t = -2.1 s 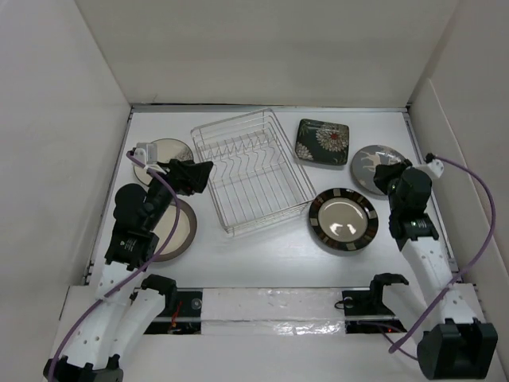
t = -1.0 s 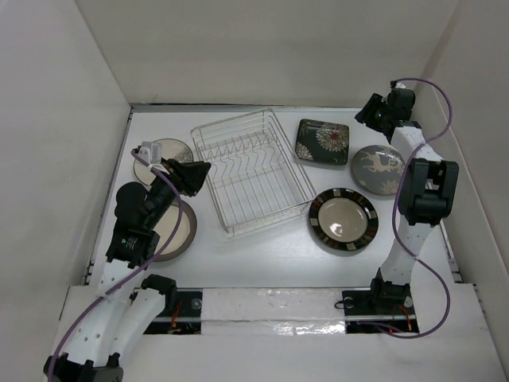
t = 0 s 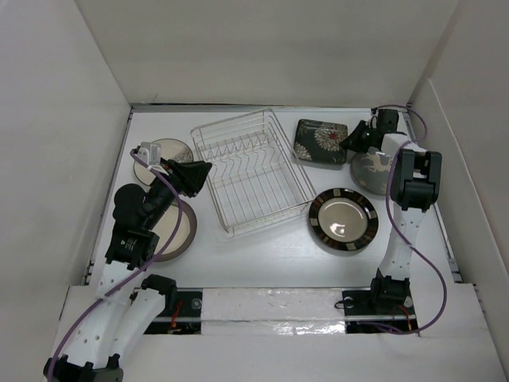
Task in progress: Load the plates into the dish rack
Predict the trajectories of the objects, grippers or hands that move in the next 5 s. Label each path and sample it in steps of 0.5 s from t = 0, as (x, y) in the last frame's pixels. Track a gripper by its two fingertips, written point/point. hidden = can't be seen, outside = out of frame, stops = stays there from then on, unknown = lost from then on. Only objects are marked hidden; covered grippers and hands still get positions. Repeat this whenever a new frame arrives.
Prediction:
black square floral plate: (321, 142) (337, 134) (320, 95) (282, 100) (283, 101) (278, 107) (274, 122) (274, 135) stops
robot's right gripper: (341, 146)/(341, 146) (357, 136)/(357, 136) (339, 86)/(339, 86) (303, 100)/(303, 100) (298, 99)/(298, 99) (294, 104)/(294, 104) (287, 123)/(287, 123) (281, 145)/(290, 146) (292, 124)/(305, 127) (402, 173)/(409, 186) (392, 185)/(393, 198)

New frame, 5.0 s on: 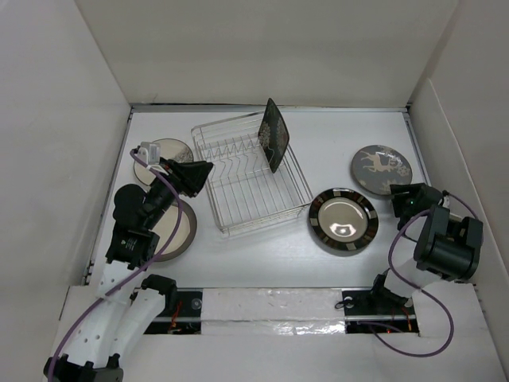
grey reindeer plate: (381, 169) (377, 161) (361, 128) (300, 64) (260, 100) (265, 115) (266, 134) (266, 138) stops
robot's right gripper: (392, 185)/(393, 198) (385, 184)/(385, 186) (374, 162)/(374, 162) (323, 83)/(323, 83) (279, 106)/(279, 106) (281, 121)/(281, 121) (280, 138)/(280, 138) (277, 144)/(280, 144) (309, 141)/(309, 141) (364, 199)/(374, 211) (361, 211)/(363, 214)

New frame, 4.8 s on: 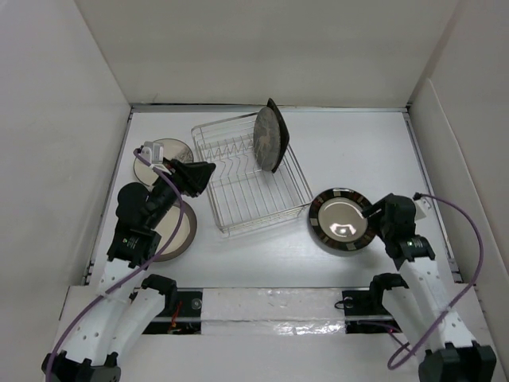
plate with dark striped rim: (343, 219) (345, 215) (349, 208) (352, 203) (352, 203) (351, 197) (358, 162) (305, 100) (271, 101) (264, 117) (256, 126)
robot's right gripper: (365, 209)/(374, 222) (354, 205)/(354, 205) (358, 180)/(358, 181) (373, 174)/(373, 174) (379, 210)/(386, 224) (373, 206)/(373, 206) (391, 186)/(391, 186) (342, 83)/(342, 83) (278, 90)/(278, 90) (275, 100)/(275, 100) (258, 119)/(258, 119)

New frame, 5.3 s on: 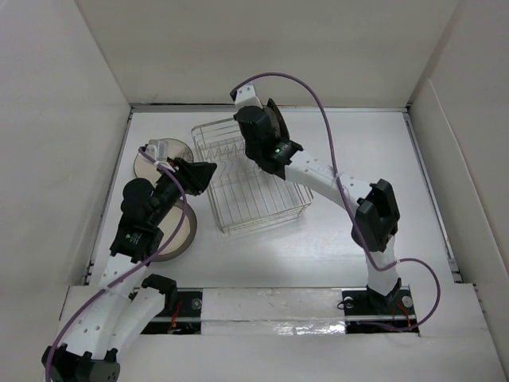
plate with dark striped rim: (251, 131) (250, 136) (249, 142) stops
cream plate with tree pattern: (164, 163) (164, 163) (164, 163) (164, 163) (164, 163) (164, 163) (164, 163) (165, 156) (157, 156) (142, 144) (152, 122)
robot's left gripper: (209, 162)/(215, 163) (208, 162)/(214, 163) (200, 164)/(209, 162) (180, 161)/(182, 160) (144, 179)/(149, 169) (129, 180)/(136, 169) (137, 180)/(142, 172) (141, 167)/(142, 165) (130, 159)/(131, 157) (116, 148)/(117, 146) (120, 124)/(121, 122)
robot's right gripper: (261, 113)/(261, 113) (258, 123)/(258, 123) (252, 129)/(265, 127) (281, 128)/(281, 128) (318, 138)/(319, 138) (318, 143)/(320, 143) (318, 143)/(319, 143) (320, 142)/(322, 142) (318, 143)/(319, 143) (306, 146)/(320, 145) (278, 152)/(291, 145)

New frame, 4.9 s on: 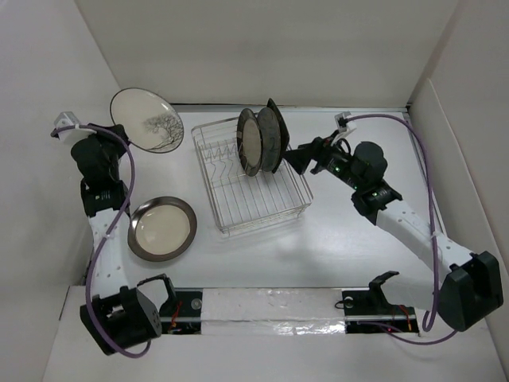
cream plate with tree pattern: (146, 120) (186, 134) (210, 154) (216, 157) (238, 139) (243, 132) (246, 135) (242, 145) stops
robot's left gripper: (118, 126)/(119, 124) (149, 136)/(150, 135) (172, 150)/(173, 149) (170, 160)/(182, 155) (171, 163)/(185, 159) (188, 167)/(190, 167) (190, 168)/(194, 168) (189, 169)/(196, 168) (185, 168)/(194, 166) (162, 149)/(171, 148) (172, 178)/(187, 170)
robot's right gripper: (282, 153)/(296, 147) (243, 146)/(254, 138) (230, 154)/(237, 150) (234, 151)/(234, 151) (265, 123)/(265, 123) (256, 128)/(256, 128) (256, 132)/(256, 132) (249, 142)/(250, 142) (239, 135)/(252, 133) (188, 224)/(188, 224) (225, 220)/(225, 220)

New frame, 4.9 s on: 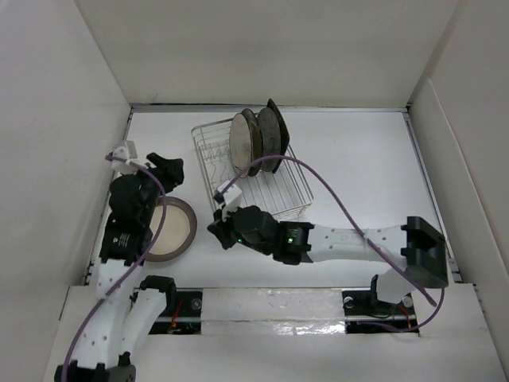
cream plate with metallic rim: (162, 228) (162, 228) (165, 223) (171, 208) (162, 192) (161, 191) (162, 191) (163, 188) (162, 188) (166, 154) (204, 162)
robot's left gripper: (166, 166)/(180, 160) (166, 202)/(186, 192) (160, 209)/(179, 195) (157, 193)/(175, 180) (129, 169)/(144, 154) (136, 180)/(139, 176) (141, 225)/(153, 204) (152, 217)/(156, 202) (148, 206)/(149, 204) (134, 172)/(136, 170) (173, 163)/(175, 162)
robot's right gripper: (207, 225)/(207, 225) (285, 186)/(285, 186) (291, 191)/(291, 191) (286, 195)/(286, 195) (287, 195)/(287, 195) (289, 195)/(289, 195) (298, 190)/(299, 190) (297, 190)/(298, 190) (296, 190)/(297, 190) (271, 198)/(288, 185) (235, 161)/(255, 150)

